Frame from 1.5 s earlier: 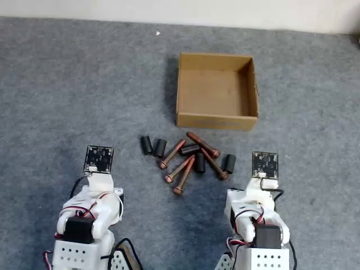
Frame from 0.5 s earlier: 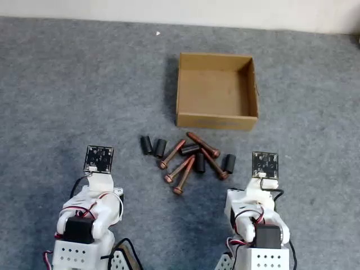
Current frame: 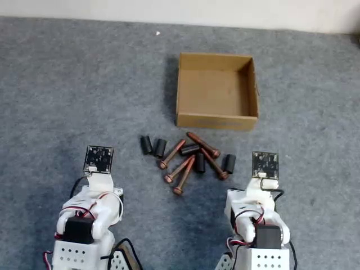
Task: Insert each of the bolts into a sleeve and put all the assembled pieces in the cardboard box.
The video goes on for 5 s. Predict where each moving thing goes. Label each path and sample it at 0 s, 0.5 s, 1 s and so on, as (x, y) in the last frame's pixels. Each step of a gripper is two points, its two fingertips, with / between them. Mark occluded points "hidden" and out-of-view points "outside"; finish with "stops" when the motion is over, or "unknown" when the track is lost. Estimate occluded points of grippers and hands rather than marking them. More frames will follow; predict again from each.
left gripper: (106, 184)/(110, 185) (106, 184)/(110, 185) (106, 184)/(110, 185) (106, 184)/(110, 185) (106, 184)/(110, 185) (106, 184)/(110, 185) (106, 184)/(110, 185) (106, 184)/(110, 185) (106, 184)/(110, 185) (102, 161)/(106, 163) (121, 147)/(124, 152)
right gripper: (245, 190)/(250, 190) (244, 182)/(252, 183) (243, 174)/(254, 176) (236, 167)/(252, 168) (225, 165)/(242, 165) (224, 163)/(240, 163) (229, 161)/(244, 163) (235, 161)/(248, 162) (242, 160)/(252, 161) (247, 159)/(257, 161) (258, 161)/(268, 163)

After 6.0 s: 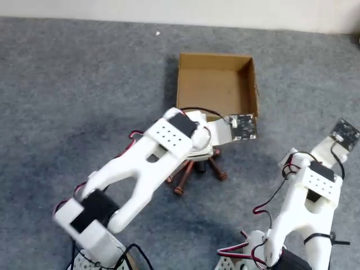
black sleeve: hidden hidden hidden hidden hidden (237, 134) (195, 136) (186, 140) (188, 139) (188, 143) (188, 142)
copper bolt: (204, 145) hidden hidden hidden hidden hidden (162, 102) (169, 107) (172, 107) (179, 109) (184, 119)
left gripper: (190, 137)/(190, 152) (198, 138)/(198, 151) (203, 136)/(202, 148) (193, 123)/(195, 132) (183, 110)/(187, 117) (173, 100)/(179, 104) (158, 100)/(168, 101) (164, 103)/(174, 106) (166, 104)/(178, 106) (174, 105)/(186, 107) (179, 114)/(191, 117)
right gripper: (289, 166)/(297, 171) (290, 166)/(298, 171) (287, 164)/(296, 169) (270, 152)/(280, 155) (253, 140)/(264, 142) (231, 131)/(243, 131) (188, 133)/(201, 130) (179, 138)/(192, 132) (181, 138)/(194, 130) stops

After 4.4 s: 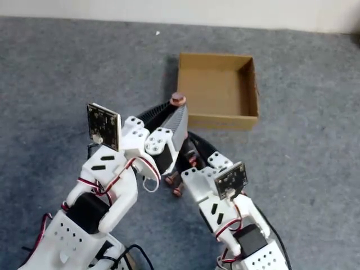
black sleeve: (187, 143) (188, 143) (188, 139) (187, 141) (198, 137) (203, 135) (203, 139) (207, 136) (212, 94) hidden hidden
copper bolt: (178, 107) (182, 116) (190, 129) (188, 137) (198, 133) (203, 131) (203, 135) (207, 132) (213, 92) (218, 99) hidden
left gripper: (173, 103)/(185, 106) (177, 112)/(189, 114) (184, 123)/(197, 129) (170, 130)/(195, 145) (137, 121)/(146, 124) (107, 130)/(109, 131) (107, 133)/(110, 135) (107, 134)/(110, 135) (107, 134)/(110, 135) (107, 134)/(110, 135) (99, 133)/(102, 134)
right gripper: (180, 142)/(192, 134) (181, 142)/(193, 134) (182, 138)/(196, 130) (182, 139)/(196, 131) (191, 134)/(206, 128) (195, 132)/(210, 126) (196, 135)/(211, 130) (200, 133)/(214, 128) (206, 95)/(220, 92) (213, 103)/(225, 101) (208, 102)/(221, 99)

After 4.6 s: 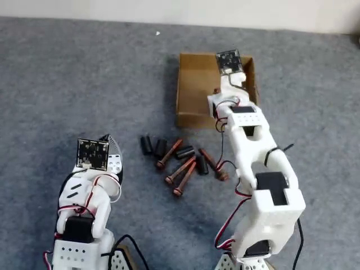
left gripper: (107, 134)/(110, 135) (96, 133)/(99, 134) (85, 132)/(89, 133) (77, 133)/(81, 133) (74, 133)/(77, 134) stops
right gripper: (214, 105)/(226, 103) (207, 101)/(220, 98) (199, 97)/(215, 94) (167, 118)/(182, 112) (139, 142)/(152, 134) (140, 144)/(152, 138) (141, 147)/(151, 141) (158, 159)/(167, 155) (185, 179)/(194, 174) (211, 198)/(221, 194) (211, 197)/(221, 192)

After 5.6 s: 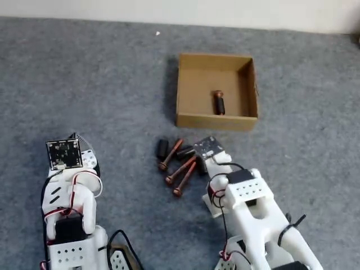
black sleeve: hidden hidden (234, 144) (251, 139) (259, 137) stops
copper bolt: (180, 170) (180, 170) (180, 170) (180, 170) (180, 170) (180, 170) hidden (167, 156) (140, 156) (121, 155) (123, 155)
left gripper: (74, 133)/(77, 134) (74, 133)/(77, 134) (90, 155)/(94, 156) (116, 160)/(122, 164) (157, 159)/(165, 169) (172, 165)/(181, 174) (176, 167)/(182, 172) (166, 158)/(172, 160) (137, 157)/(143, 155) (115, 159)/(122, 152) (110, 158)/(121, 155)
right gripper: (211, 196)/(220, 191) (217, 159)/(227, 156) (228, 144)/(240, 144) (243, 138)/(257, 140) (251, 134)/(265, 138) stops

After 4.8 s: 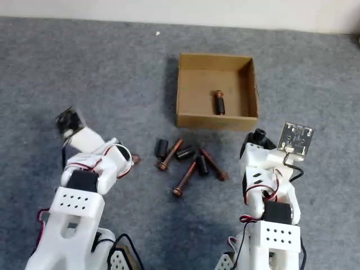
black sleeve: (259, 137) (259, 137) (259, 137) (259, 137) (259, 137) (259, 137) (258, 138) (252, 138) (219, 144) (198, 149) (188, 146)
copper bolt: (123, 155) (123, 155) (123, 155) (123, 155) (124, 153) (125, 154) hidden (134, 116) (149, 117) (163, 124) (171, 127)
left gripper: (113, 161)/(121, 151) (105, 154)/(119, 161) (115, 147)/(119, 161) (123, 145)/(122, 160) (128, 148)/(126, 157) (129, 151)/(128, 157) (128, 140)/(132, 145) (129, 114)/(138, 115) (144, 115)/(156, 115) (159, 122)/(171, 122) (166, 125)/(179, 125)
right gripper: (251, 134)/(265, 138) (251, 134)/(265, 138) (251, 134)/(265, 138) (251, 134)/(265, 138) (251, 134)/(265, 138) (251, 135)/(265, 139) (250, 135)/(265, 140) (244, 135)/(259, 138) (211, 143)/(226, 141) (191, 150)/(205, 144) (181, 147)/(195, 139)

